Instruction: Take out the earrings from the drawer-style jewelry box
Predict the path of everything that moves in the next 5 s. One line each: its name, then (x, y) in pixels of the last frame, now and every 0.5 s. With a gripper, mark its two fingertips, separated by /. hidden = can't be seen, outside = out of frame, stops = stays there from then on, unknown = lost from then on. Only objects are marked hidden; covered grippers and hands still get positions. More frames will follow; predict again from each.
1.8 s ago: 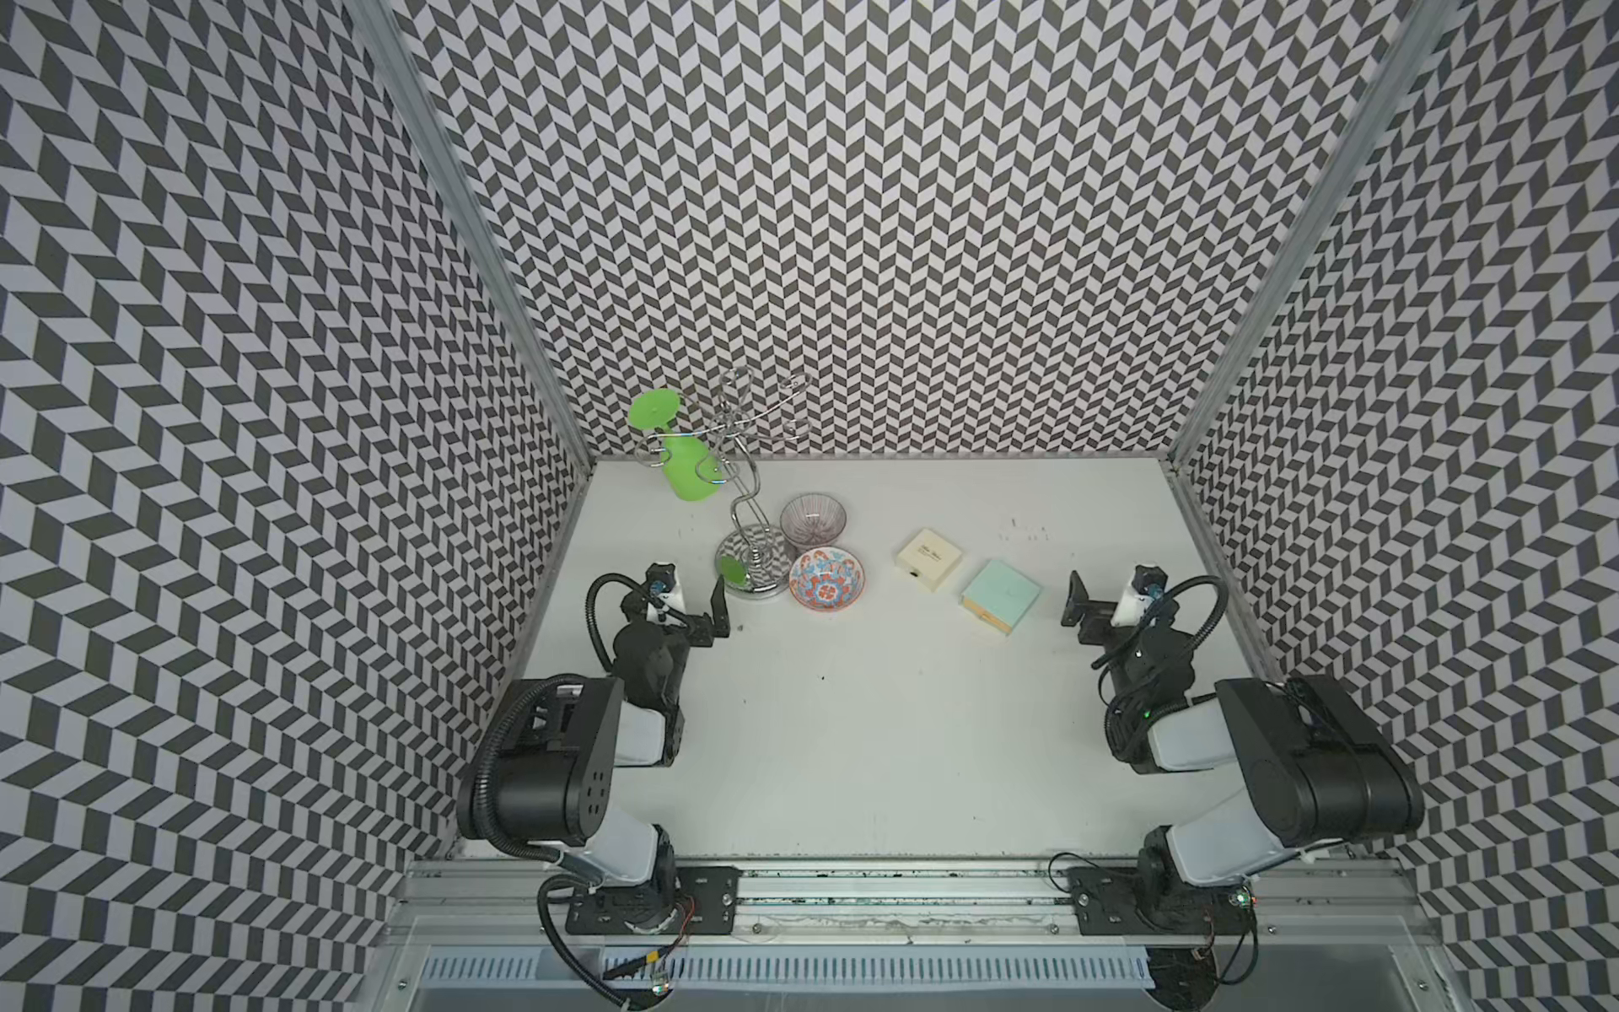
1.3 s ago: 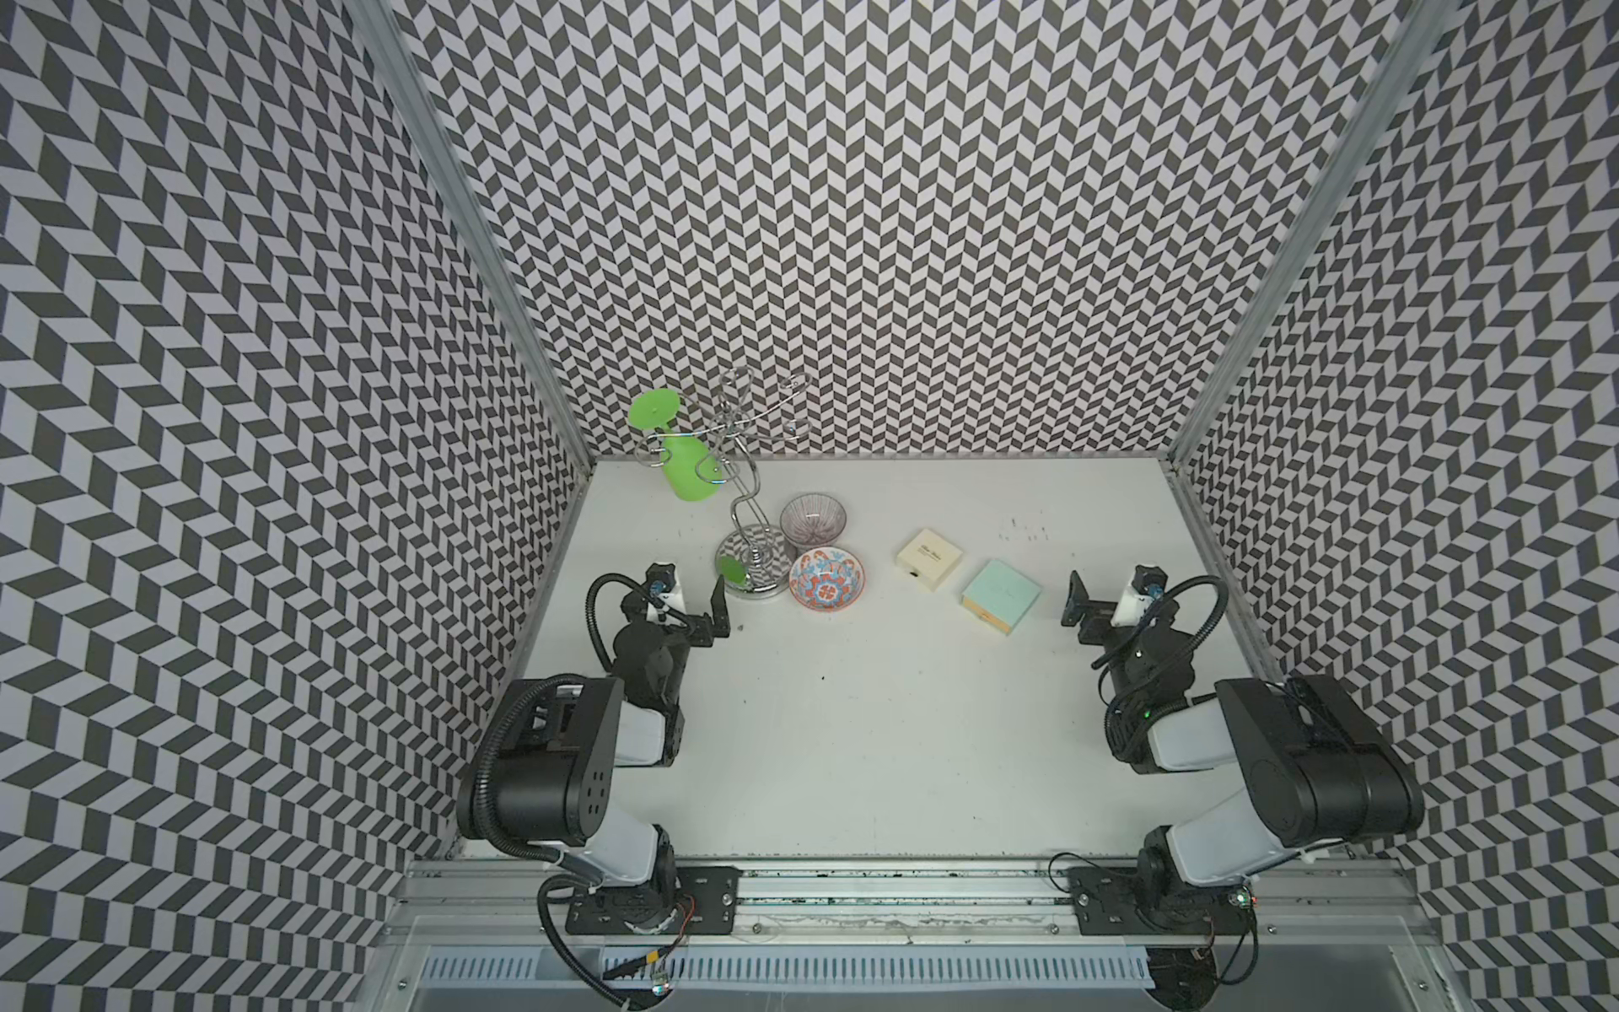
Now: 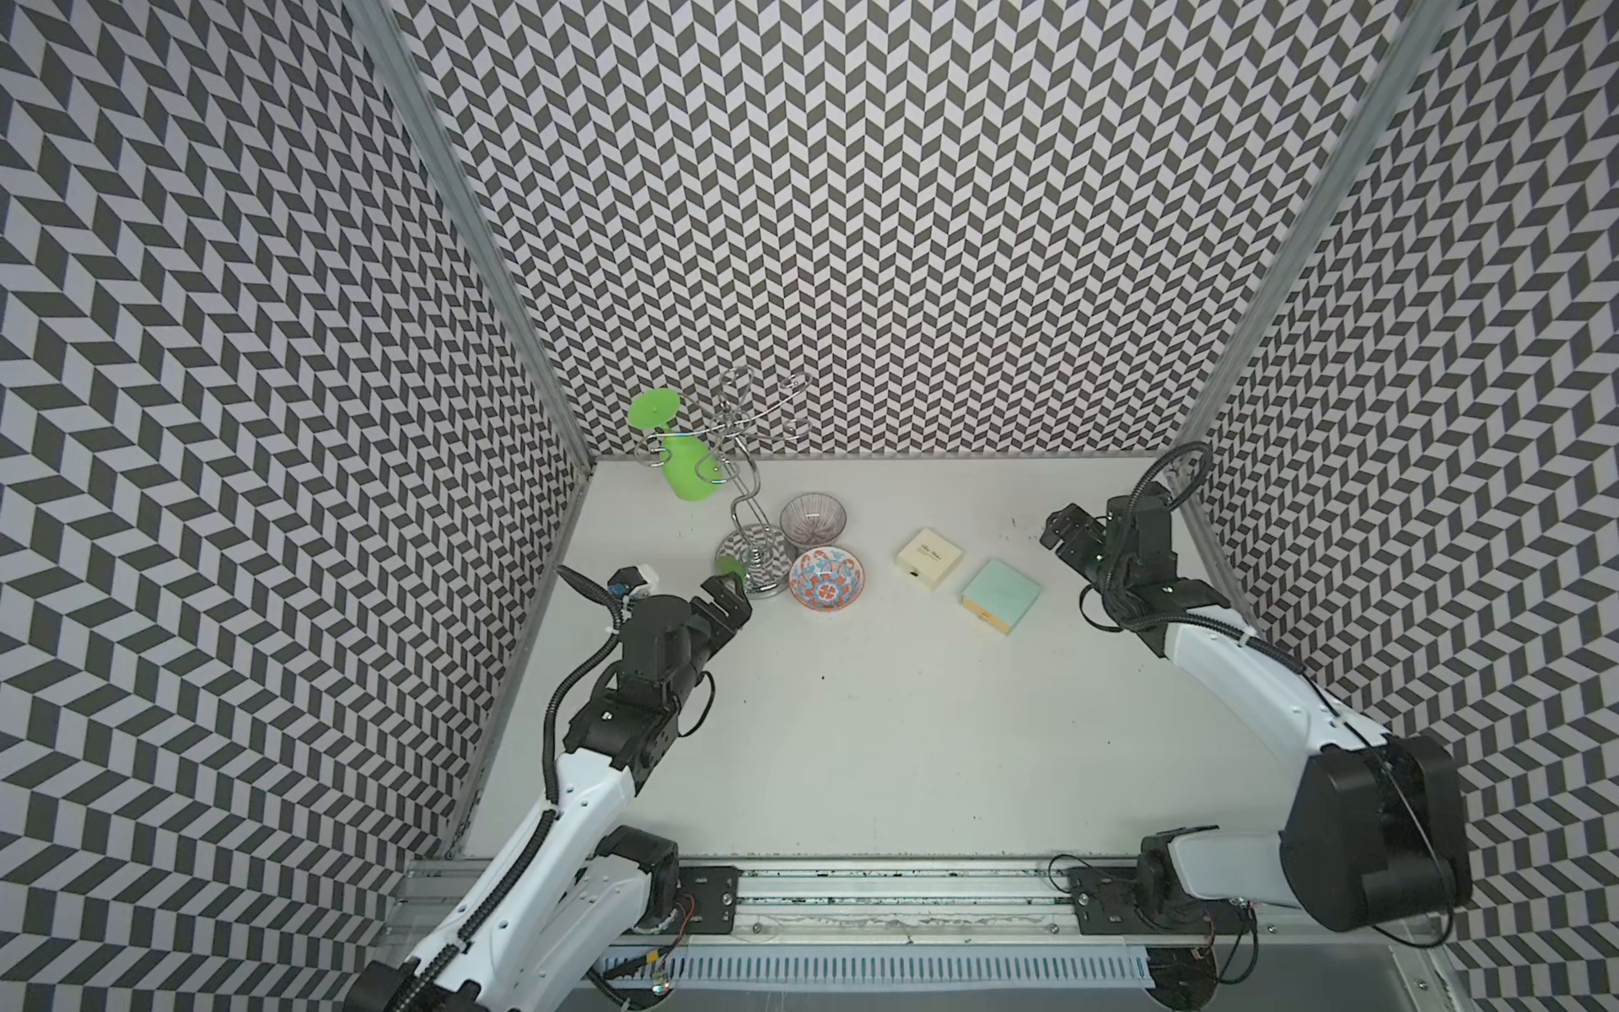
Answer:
mint green drawer-style jewelry box: (999, 595) (999, 595) (999, 595) (993, 601) (978, 623) (943, 659) (906, 689) (900, 693) (893, 697) (899, 692) (909, 684)
robot's left gripper: (690, 618)/(732, 576) (772, 670)/(809, 646) (816, 658)/(854, 638) (820, 652)/(858, 633) (813, 651)/(852, 632) (803, 667)/(842, 649) (799, 701)/(832, 683) (819, 734)/(846, 714) (851, 716)/(871, 703) (877, 715)/(892, 707) (881, 703)/(897, 697)
robot's right gripper: (1054, 517)/(1098, 552) (1025, 540)/(1059, 566) (1024, 562)/(1052, 587) (1017, 572)/(1044, 595) (982, 589)/(1008, 610) (951, 623)/(976, 646) (892, 657)/(919, 677) (938, 649)/(971, 663) (929, 759)/(961, 756) (911, 756)/(938, 755) (919, 730)/(939, 728)

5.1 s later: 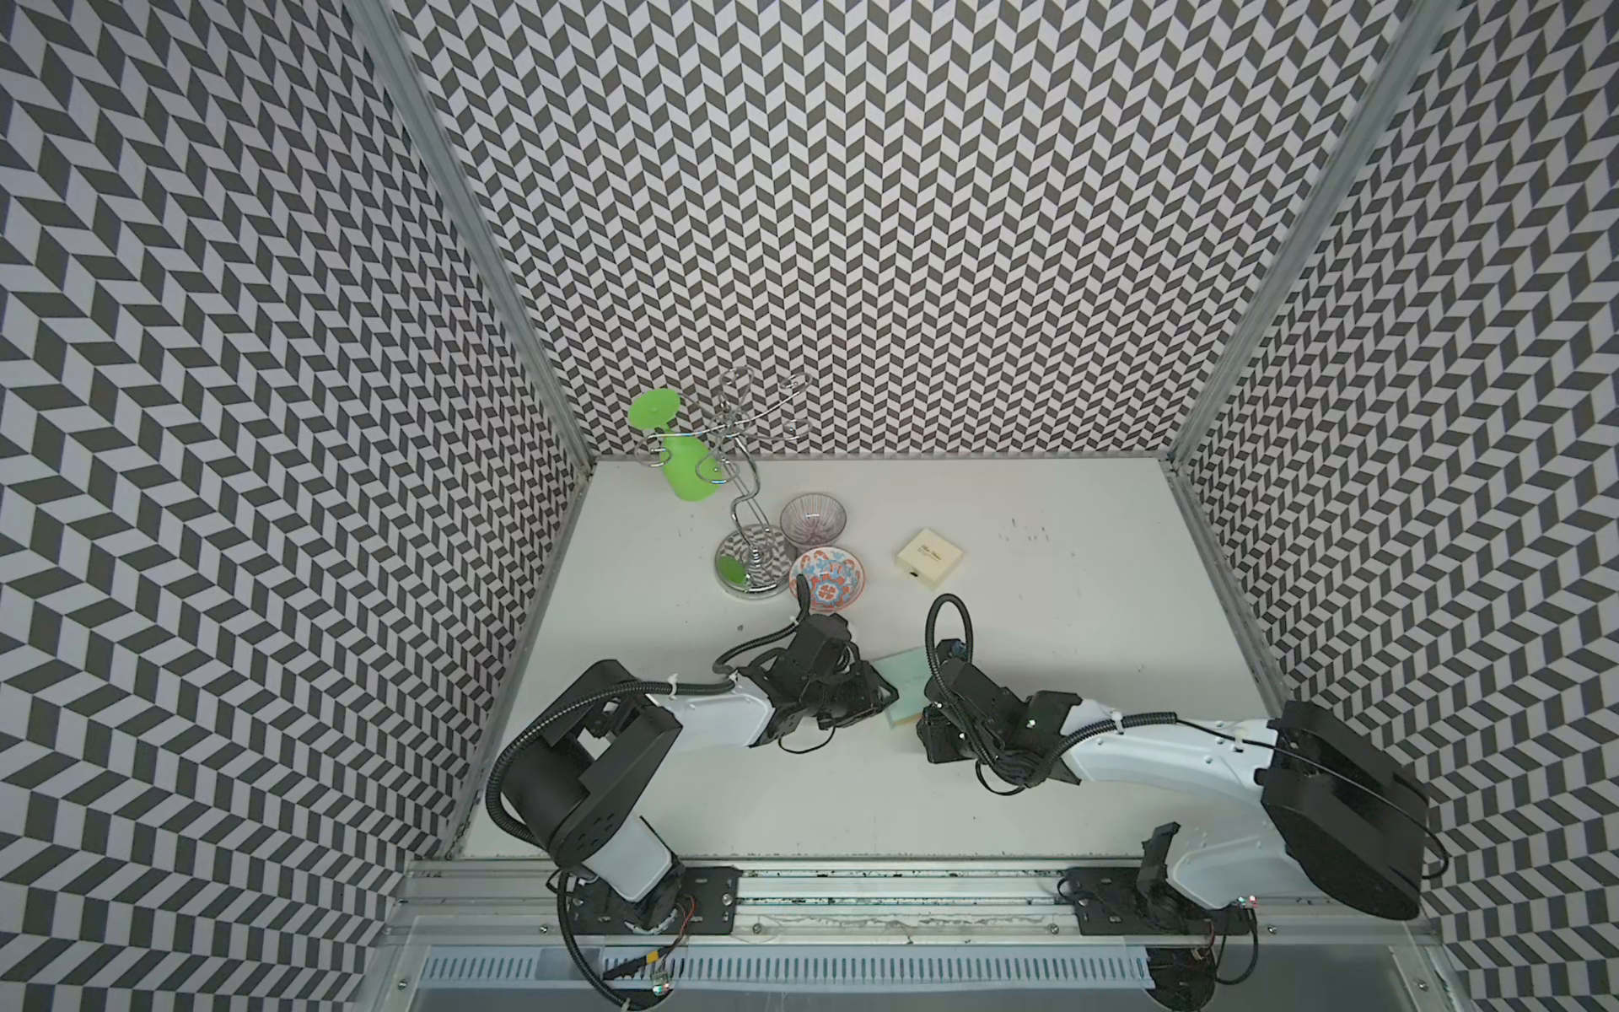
mint green drawer-style jewelry box: (911, 683) (911, 683) (912, 681) (915, 682) (919, 685) (923, 688) (931, 685) (936, 683) (940, 683) (945, 687) (949, 695)
robot's right gripper: (919, 730)/(937, 728) (922, 722)/(937, 720) (922, 719)/(930, 718) (924, 719)/(925, 719) (925, 731)/(925, 731) (930, 734)/(930, 734) (943, 722)/(943, 722) (943, 722)/(944, 722) (944, 730)/(945, 730) (945, 739)/(945, 739) (951, 748)/(951, 748)

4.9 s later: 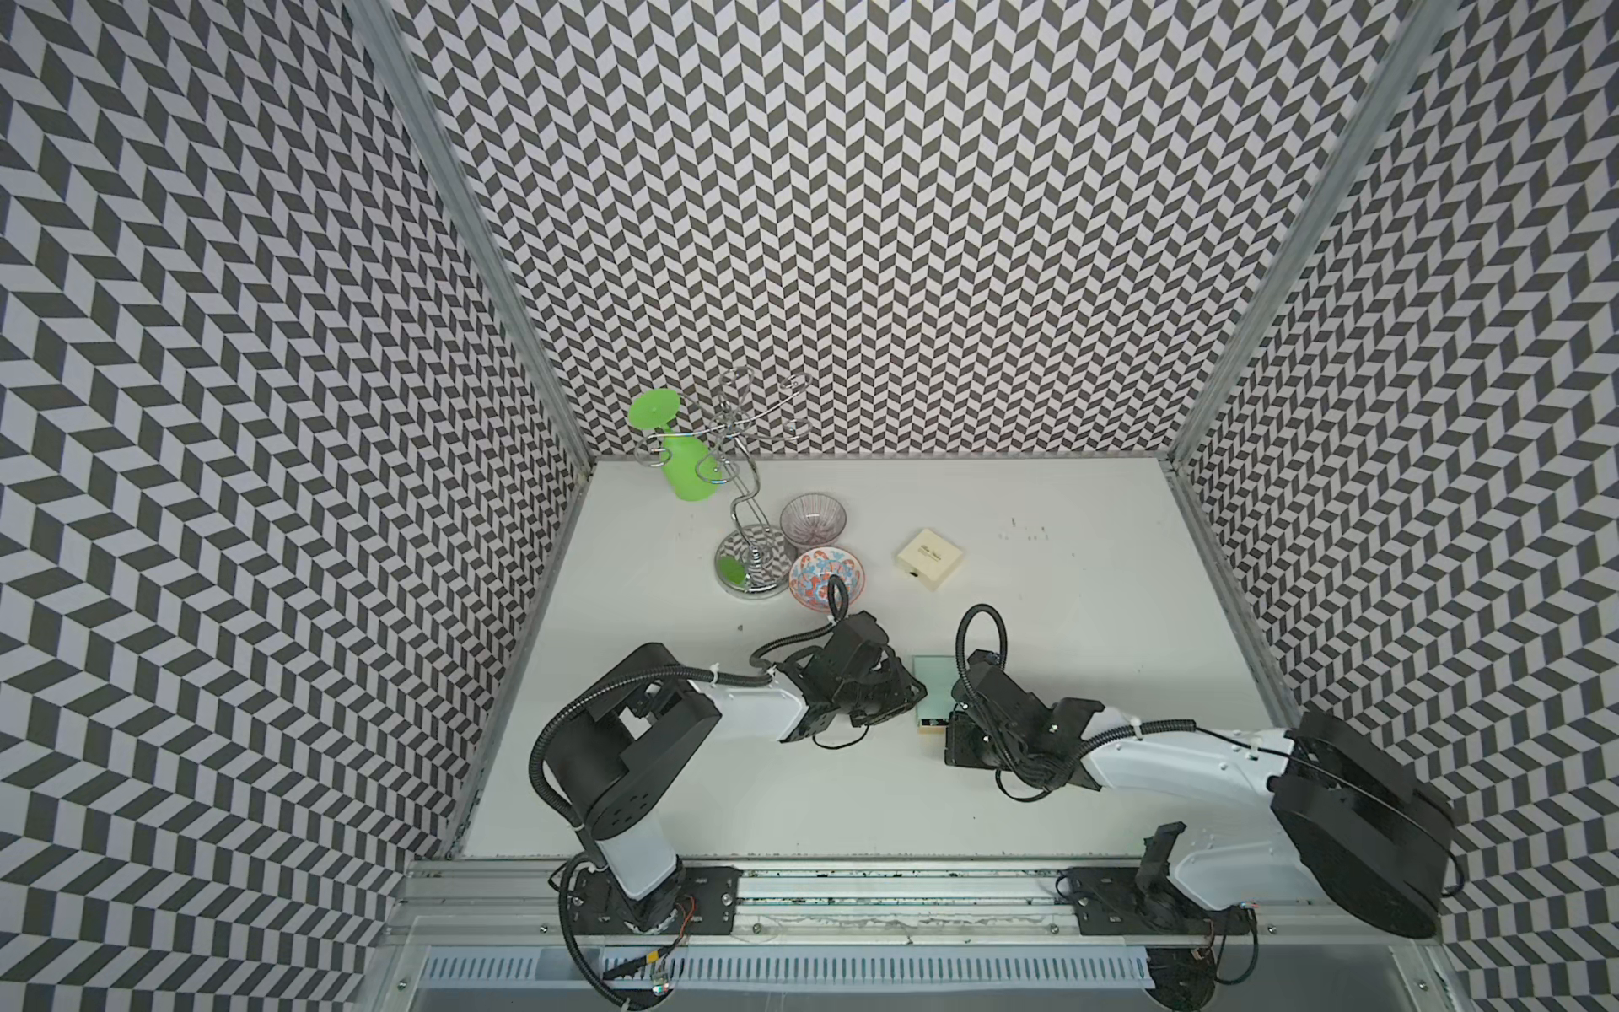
mint green drawer-style jewelry box: (949, 693) (951, 701) (953, 708) (954, 712) (956, 715) (953, 706) (932, 689) (917, 681) stops
robot's left gripper: (912, 695)/(923, 690) (912, 695)/(923, 690) (914, 696)/(924, 691) (916, 699)/(926, 694) (913, 703)/(929, 697) (893, 696)/(922, 683) (863, 685)/(898, 664) (870, 690)/(896, 672) stops
robot's right gripper: (951, 747)/(951, 747) (951, 758)/(951, 758) (950, 774)/(950, 774) (952, 785)/(952, 786) (956, 792)/(956, 792) (979, 763)/(979, 763) (956, 735)/(956, 735) (944, 730)/(968, 730) (935, 686)/(949, 685) (911, 701)/(922, 700) (912, 706)/(923, 705)

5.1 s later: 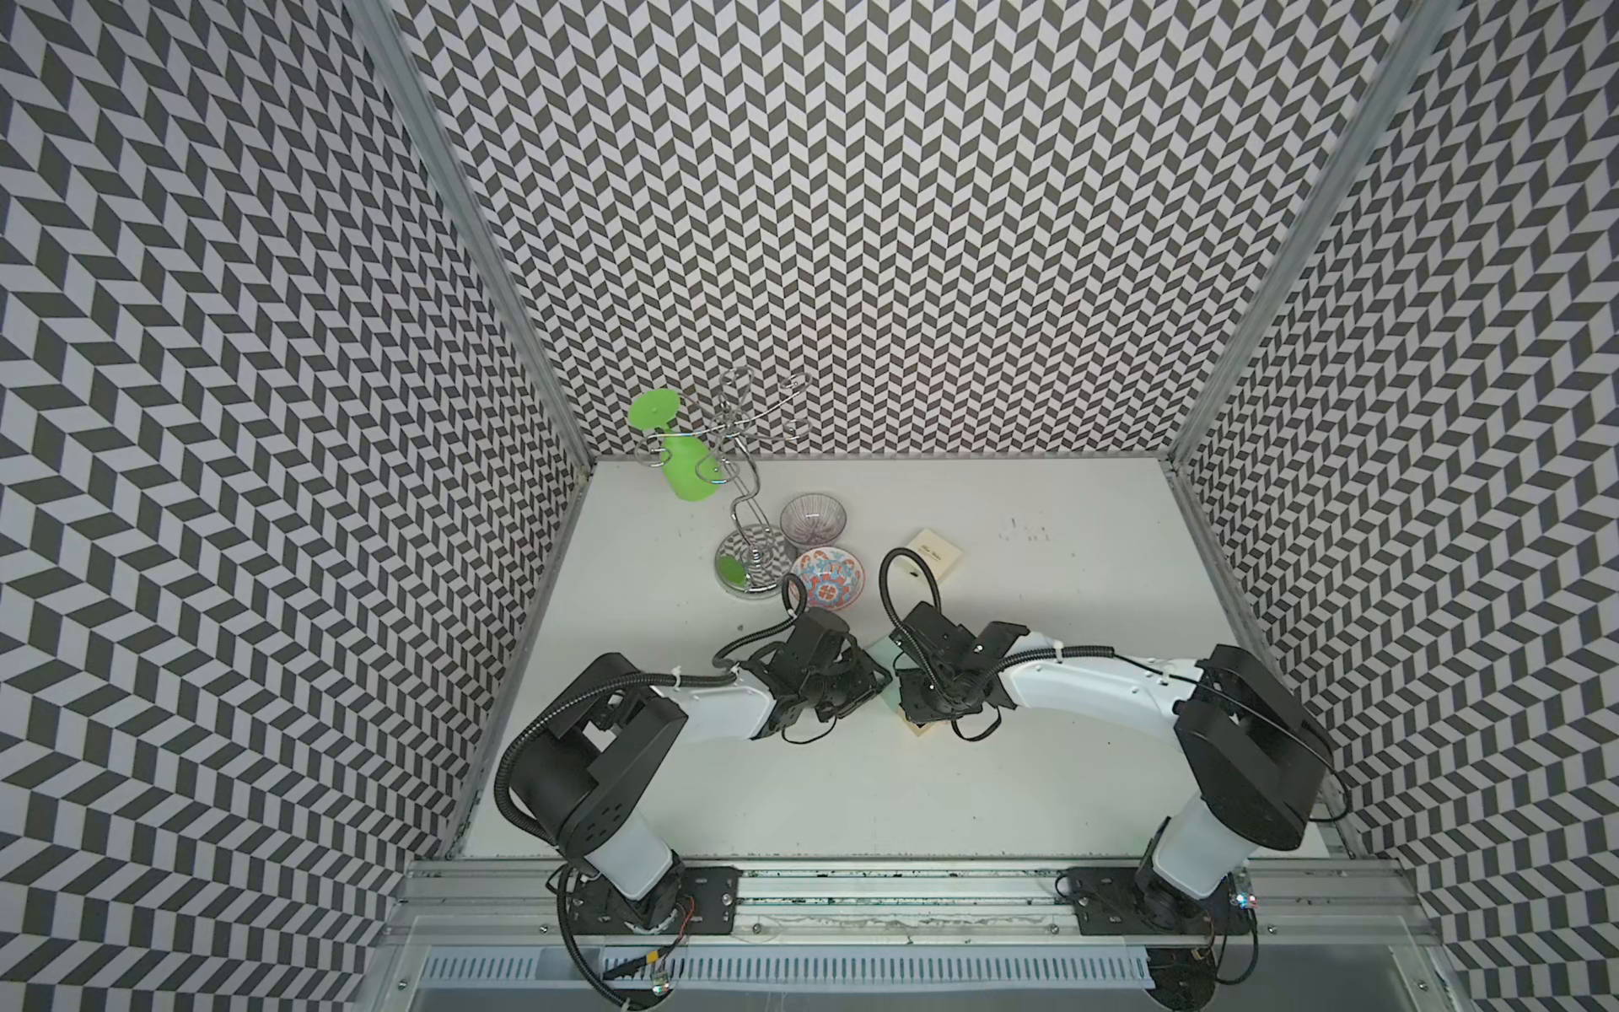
robot's right gripper: (912, 705)/(923, 704) (914, 704)/(922, 704) (916, 704)/(918, 704) (918, 704)/(919, 704) (921, 701)/(923, 701) (942, 688)/(943, 688) (1019, 747)/(1022, 747) (1019, 756)/(1030, 758) (973, 682)/(988, 683) (932, 696)/(945, 695) (936, 695)/(949, 695)

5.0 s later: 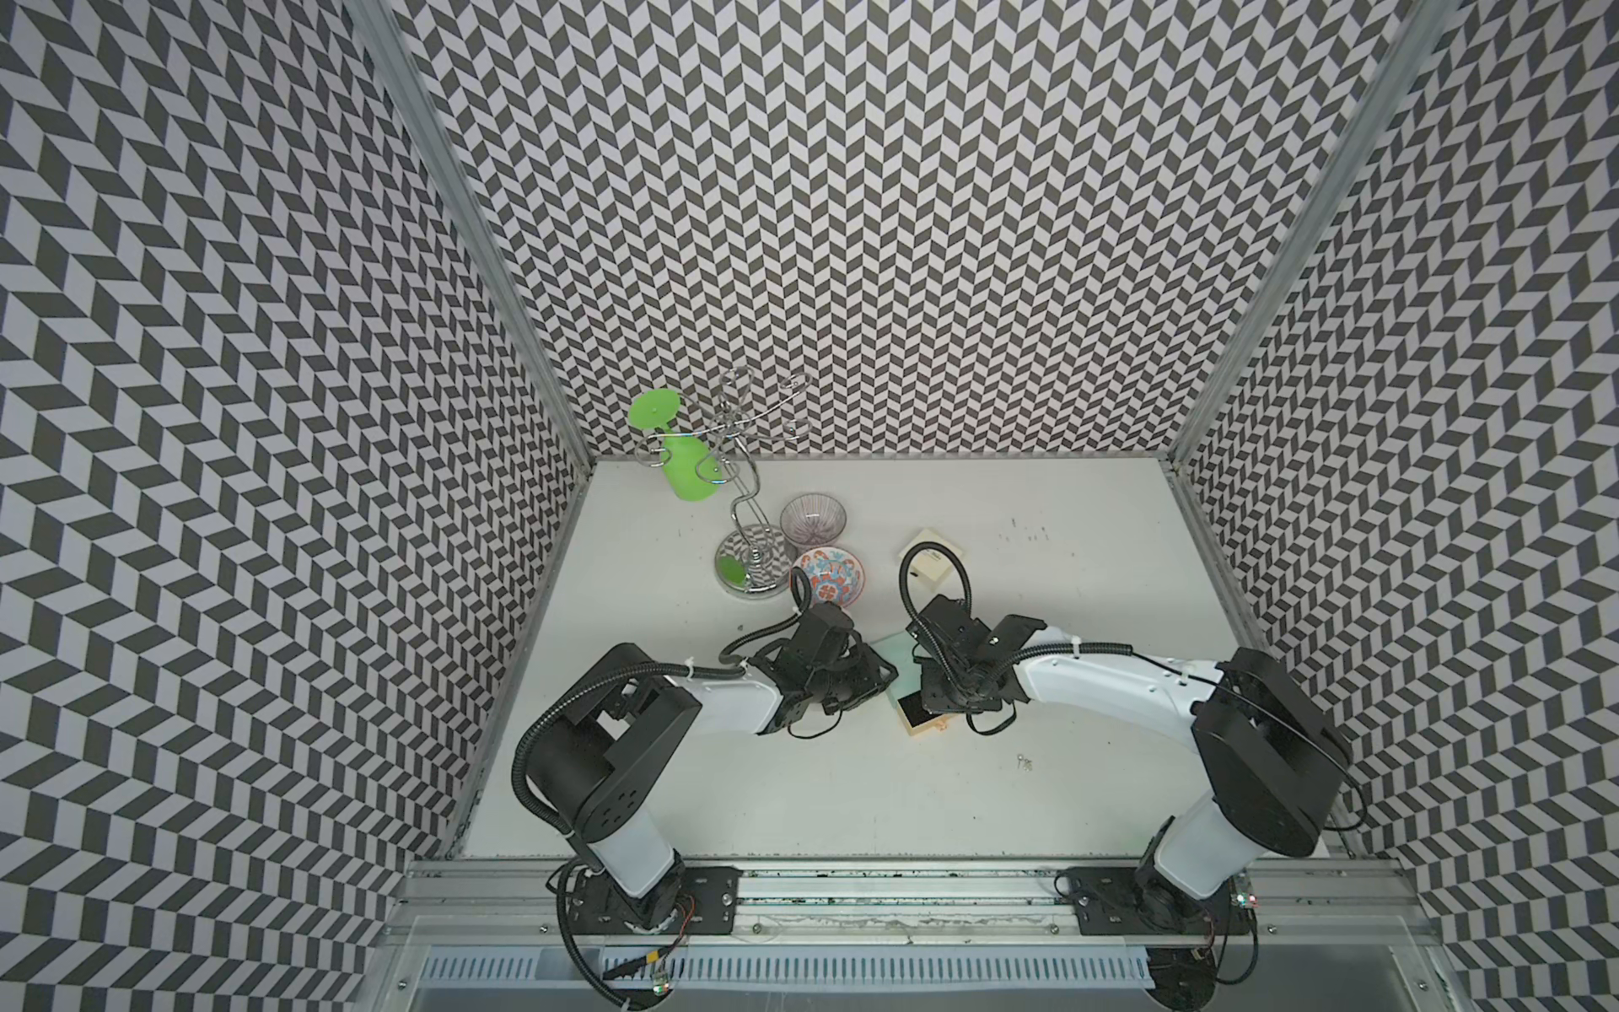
robot's right gripper: (936, 695)/(949, 695) (930, 696)/(943, 696) (933, 697)/(938, 697) (937, 698)/(939, 698) (940, 696)/(942, 697) (941, 693)/(943, 693) (967, 682)/(969, 682) (1039, 751)/(1040, 752) (1047, 766)/(1053, 768) (1004, 701)/(1022, 704) (984, 720)/(995, 722)

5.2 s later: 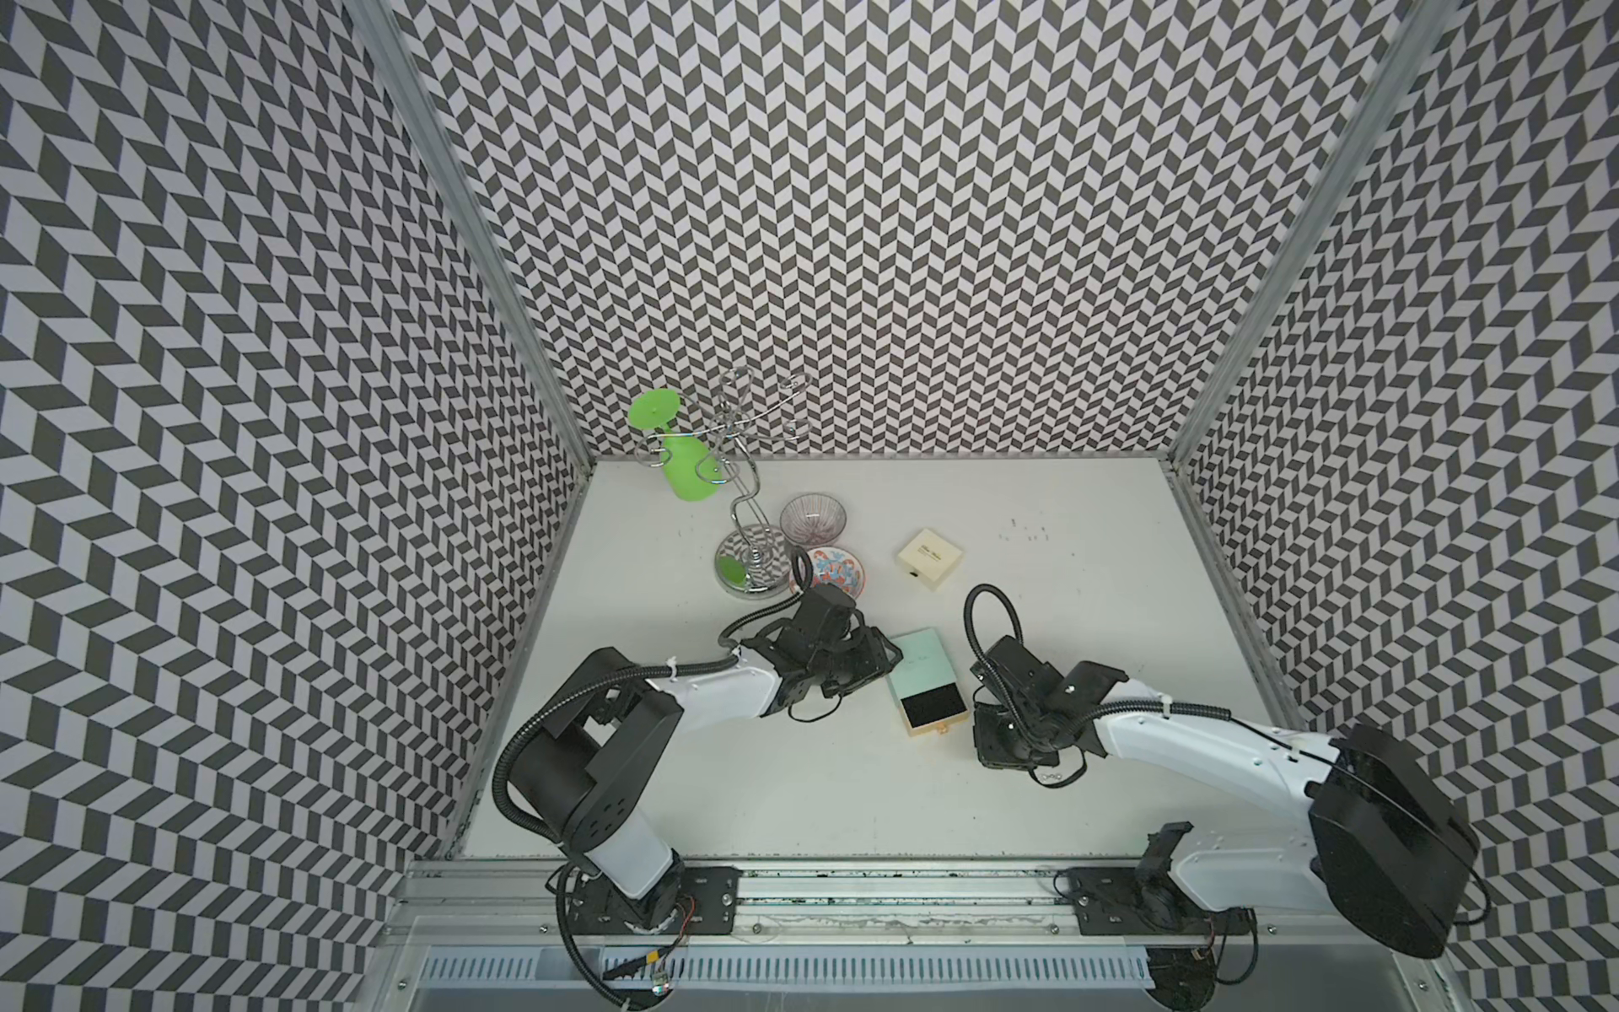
mint green drawer-style jewelry box: (923, 683) (921, 683) (920, 681) (918, 676) (921, 676) (916, 676) (877, 679) (814, 684) (789, 688) stops
robot's left gripper: (874, 667)/(899, 653) (871, 644)/(896, 630) (885, 648)/(903, 638) (884, 650)/(903, 640) (865, 639)/(896, 623) (838, 666)/(869, 653) (807, 691)/(839, 676) (779, 692)/(811, 674) (784, 679)/(816, 662) (819, 652)/(846, 636) (818, 637)/(843, 619)
robot's right gripper: (980, 753)/(991, 753) (956, 744)/(964, 745) (937, 729)/(944, 730) (922, 710)/(928, 711) (953, 660)/(976, 665) (935, 677)/(952, 679) (892, 678)/(904, 677) (818, 683)/(831, 684) (850, 613)/(868, 617) (933, 505)/(948, 514) (926, 516)/(943, 523)

